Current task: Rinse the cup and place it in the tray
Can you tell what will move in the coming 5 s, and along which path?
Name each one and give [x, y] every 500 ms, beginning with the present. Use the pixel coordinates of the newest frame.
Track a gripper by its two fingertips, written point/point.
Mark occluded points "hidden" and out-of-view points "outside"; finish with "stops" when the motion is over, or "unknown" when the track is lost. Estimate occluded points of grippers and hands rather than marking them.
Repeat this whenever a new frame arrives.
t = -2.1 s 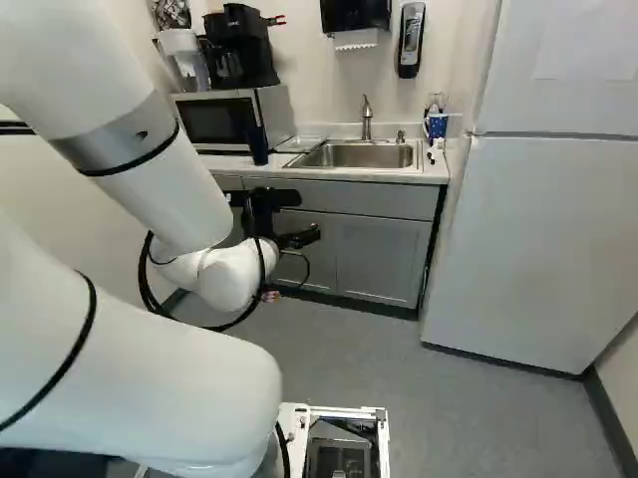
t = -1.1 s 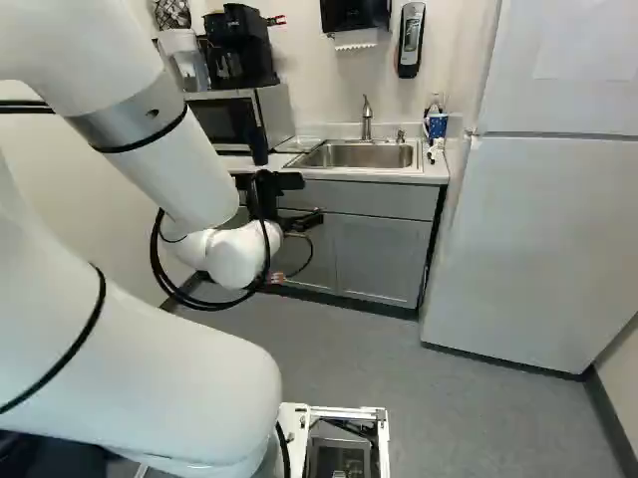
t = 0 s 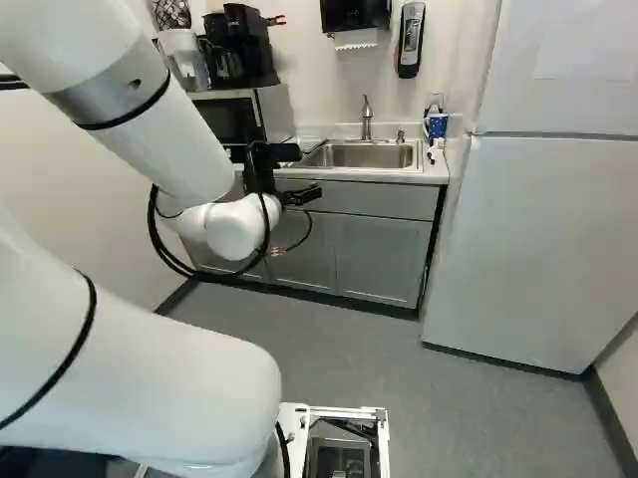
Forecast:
robot gripper: [264, 189]/[317, 186] [262, 176]/[316, 173] [261, 161]/[315, 158] [258, 148]/[313, 145] [255, 136]/[310, 133] [251, 130]/[306, 127] [248, 123]/[303, 121] [246, 114]/[301, 111] [245, 106]/[299, 103] stops

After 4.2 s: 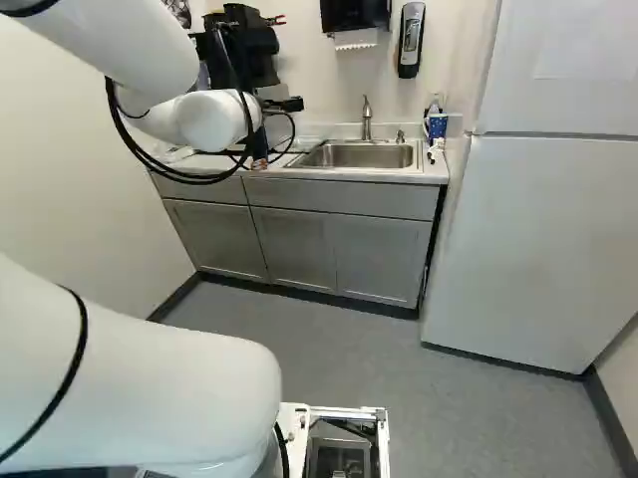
dark blue cup: [257, 145] [252, 147] [247, 148] [242, 149] [243, 152] [243, 155] [227, 161] [212, 168] [202, 171] stops
robot gripper: [244, 104]/[299, 101] [244, 104]/[299, 101] [244, 104]/[299, 101] [244, 104]/[299, 101] [244, 104]/[299, 101] [244, 104]/[299, 101] [244, 104]/[299, 101] [244, 104]/[299, 101] [244, 104]/[299, 101] [248, 103]/[303, 100] [259, 102]/[313, 100]

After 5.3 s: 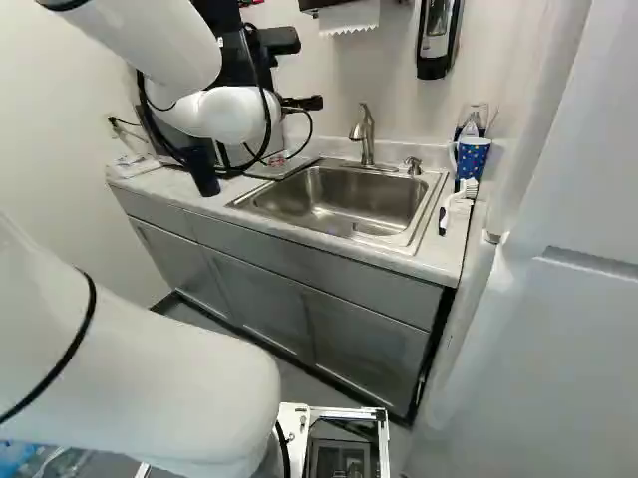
robot gripper: [265, 102]/[319, 100] [284, 100]/[335, 99] [299, 89]/[346, 88] [310, 87]/[354, 87] [319, 95]/[359, 96] [325, 103]/[363, 106] [328, 107]/[365, 110] [330, 104]/[366, 106] [331, 101]/[367, 103] [330, 95]/[367, 97] [329, 89]/[368, 91]

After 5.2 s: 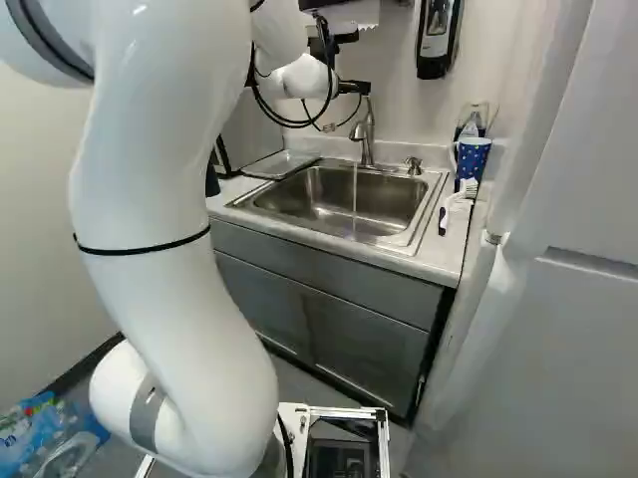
robot gripper: [329, 87]/[368, 89] [325, 94]/[368, 96] [322, 121]/[369, 122] [321, 150]/[372, 148] [322, 174]/[374, 173] [321, 184]/[374, 183] [312, 181]/[364, 180] [296, 177]/[347, 174] [278, 174]/[330, 168] [259, 172]/[313, 164] [241, 170]/[296, 160]

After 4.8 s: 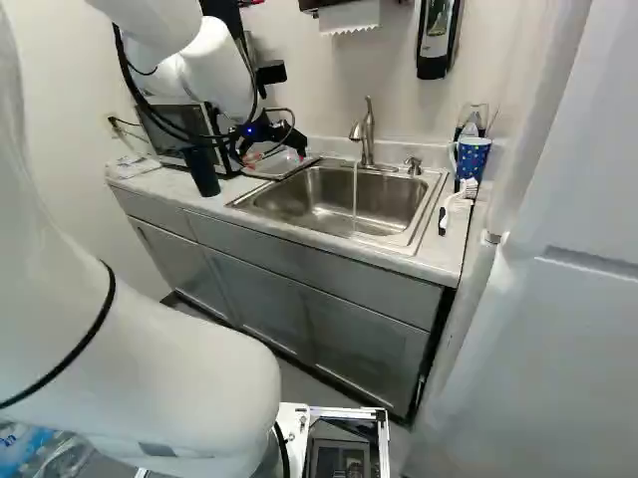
robot gripper: [248, 170]/[302, 161] [231, 169]/[286, 158] [214, 167]/[268, 156] [201, 170]/[254, 161] [188, 173]/[239, 165] [183, 173]/[233, 167] [183, 174]/[232, 168] [182, 172]/[231, 166] [180, 169]/[228, 162] stops

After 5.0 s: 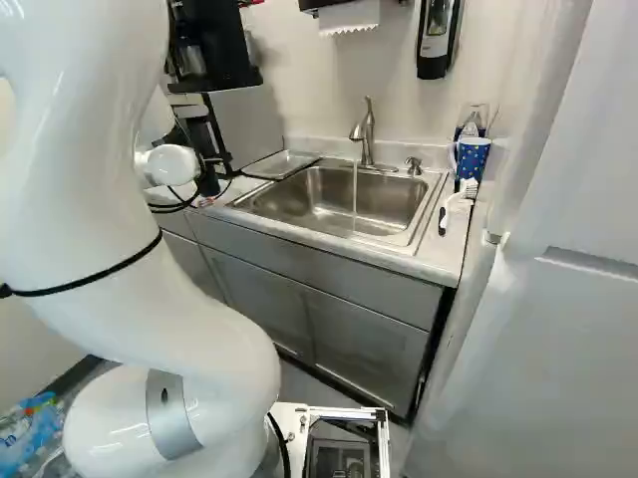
dark blue cup: [202, 171] [202, 171] [202, 171] [205, 170] [207, 161] [219, 151] [232, 142] [247, 140] [263, 138] [279, 139] [293, 141]
robot gripper: [180, 167]/[227, 160] [184, 169]/[229, 162] [187, 170]/[223, 165] [192, 170]/[218, 166] [194, 161]/[221, 157] [205, 151]/[233, 147] [218, 142]/[246, 138] [233, 139]/[261, 135] [249, 137]/[277, 134] [265, 138]/[293, 135] [279, 139]/[307, 136]

